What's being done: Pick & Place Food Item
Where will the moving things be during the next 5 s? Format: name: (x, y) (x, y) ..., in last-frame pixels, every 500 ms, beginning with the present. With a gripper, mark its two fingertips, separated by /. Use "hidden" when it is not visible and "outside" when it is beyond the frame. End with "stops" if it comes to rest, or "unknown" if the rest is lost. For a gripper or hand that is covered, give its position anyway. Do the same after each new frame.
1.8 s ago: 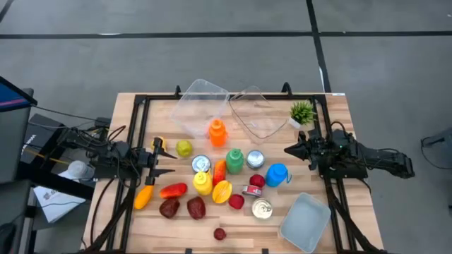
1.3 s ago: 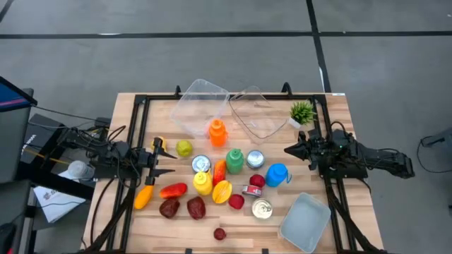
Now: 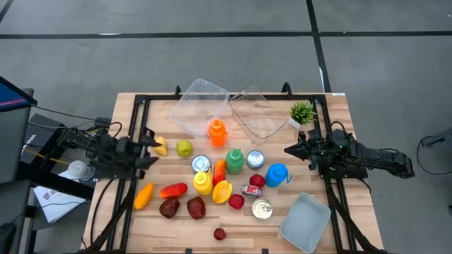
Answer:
blue squeeze bottle: (276, 175) (276, 175) (276, 175) (276, 175) (276, 175) (276, 175) (276, 175) (276, 174) (277, 173) (273, 165) (250, 132)
robot's left gripper: (161, 145)/(158, 157) (155, 141)/(150, 152) (153, 140)/(148, 151) (153, 140)/(148, 151) (153, 140)/(148, 151) (154, 139)/(149, 151) (153, 139)/(149, 151) (153, 139)/(149, 151) (154, 138)/(149, 149) stops
robot's right gripper: (284, 150)/(284, 150) (284, 147)/(284, 147) (287, 141)/(287, 141) (297, 130)/(295, 123) (287, 154)/(286, 141) (281, 173)/(278, 159) (279, 176)/(277, 163) (278, 174)/(276, 161) (279, 172)/(278, 162) (278, 168)/(277, 158) (278, 123)/(280, 112)

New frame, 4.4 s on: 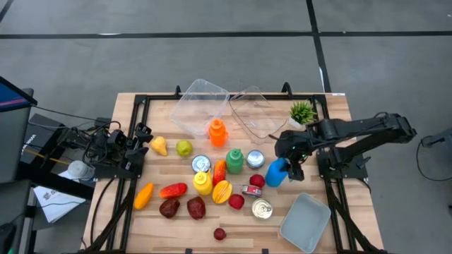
blue squeeze bottle: (278, 171) (255, 138) (232, 105) (213, 81) (212, 95) (213, 97) (211, 99) (213, 99) (213, 98) (214, 103) (215, 102)
robot's left gripper: (154, 137)/(150, 148) (154, 136)/(150, 147) (153, 135)/(148, 145) (152, 134)/(148, 145) (153, 132)/(149, 142) (153, 131)/(150, 141) (153, 131)/(150, 141) (154, 129)/(151, 138) (154, 129)/(151, 138) (153, 128)/(150, 137) (141, 111)/(139, 117)
robot's right gripper: (279, 170)/(278, 160) (280, 134)/(281, 123) (246, 88)/(250, 77) (215, 83)/(219, 74) (214, 93)/(218, 85) (214, 94)/(218, 85) (213, 97)/(216, 88) (214, 97)/(217, 88) (214, 96)/(218, 87) (214, 96)/(218, 86) (221, 81)/(226, 70)

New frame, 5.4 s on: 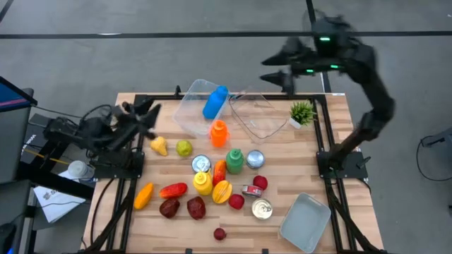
blue squeeze bottle: (215, 102) (215, 102) (215, 102) (215, 102) (215, 102) (215, 103) (214, 104) (218, 98) (208, 89) (206, 115) (206, 120)
robot's left gripper: (158, 96)/(165, 103) (209, 77)/(217, 89) (224, 80)/(228, 92) (225, 82)/(228, 93) (225, 85)/(227, 94) (224, 87)/(226, 94) (225, 90)/(226, 91) (225, 82)/(226, 83) (203, 71)/(204, 72) (204, 79)/(204, 79) (202, 90)/(206, 96)
robot's right gripper: (263, 78)/(265, 65) (283, 104)/(282, 90) (296, 110)/(295, 96) (296, 112)/(295, 97) (296, 111)/(295, 97) (293, 112)/(292, 98) (292, 112)/(291, 98) (292, 112)/(291, 98) (291, 111)/(290, 96) (288, 109)/(288, 95) (277, 113)/(277, 99)

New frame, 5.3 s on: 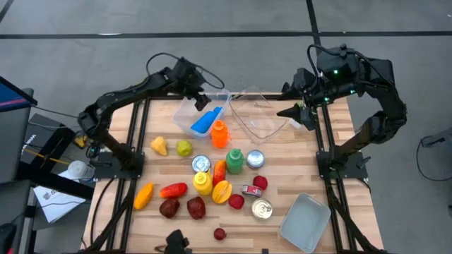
blue squeeze bottle: (206, 121) (202, 121) (199, 121) (199, 121) (200, 121) (200, 121) (200, 121) (201, 121) (204, 113) stops
orange squeeze bottle: (220, 134) (220, 134) (221, 135) (227, 139) (235, 140) stops
robot's left gripper: (204, 92)/(211, 101) (209, 99)/(215, 107) (211, 100)/(217, 108) (207, 90)/(211, 98) (202, 101)/(204, 110) (200, 102)/(201, 111) (200, 106)/(200, 110) (202, 110)/(202, 110) (202, 94)/(202, 94) (198, 87)/(198, 87) (199, 88)/(199, 88)
robot's right gripper: (277, 115)/(277, 101) (272, 114)/(273, 100) (265, 111)/(267, 98) (266, 111)/(267, 98) (267, 114)/(267, 100) (267, 120)/(267, 107) (267, 120)/(267, 107) (266, 120)/(266, 106) (256, 117)/(256, 103) (225, 105)/(229, 94) (214, 109)/(215, 99)

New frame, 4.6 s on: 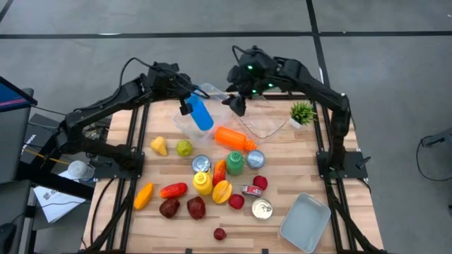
blue squeeze bottle: (199, 112) (202, 110) (202, 108) (201, 105) (202, 101) (202, 103) (204, 102) (205, 99) (205, 95) (205, 94) (209, 102)
robot's left gripper: (198, 87)/(198, 87) (199, 89)/(199, 89) (196, 89)/(196, 89) (196, 88)/(196, 88) (197, 86)/(197, 86) (199, 85)/(199, 85) (200, 85)/(200, 85) (200, 86)/(200, 86) (193, 76)/(195, 80) (183, 68)/(190, 78) (185, 70)/(192, 81)
robot's right gripper: (222, 103)/(226, 92) (212, 108)/(214, 98) (202, 105)/(203, 95) (200, 104)/(200, 92) (198, 108)/(196, 89) (196, 107)/(195, 90) (194, 106)/(194, 92) (195, 104)/(195, 95) (195, 89)/(195, 81) (199, 87)/(198, 80) (203, 93)/(200, 86)

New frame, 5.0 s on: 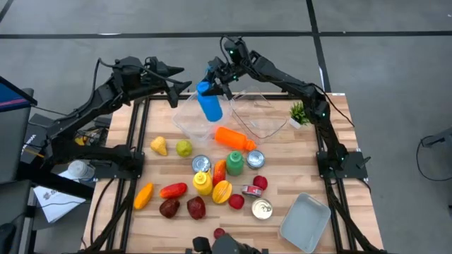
blue squeeze bottle: (209, 102) (244, 91) (237, 86) (216, 90) (209, 94) (207, 99) (206, 101) (206, 103) stops
robot's left gripper: (185, 70)/(192, 81) (185, 70)/(192, 81) (185, 69)/(192, 80) (200, 70)/(206, 82) (198, 67)/(204, 78) (197, 67)/(203, 78) (207, 80)/(209, 92) (205, 81)/(207, 91) (208, 89)/(209, 98) (209, 90)/(209, 96) (209, 94)/(210, 96)
robot's right gripper: (203, 93)/(200, 86) (242, 73)/(238, 63) (239, 73)/(241, 63) (210, 82)/(212, 73) (204, 89)/(207, 80) (202, 92)/(205, 83) (200, 96)/(203, 88) stops

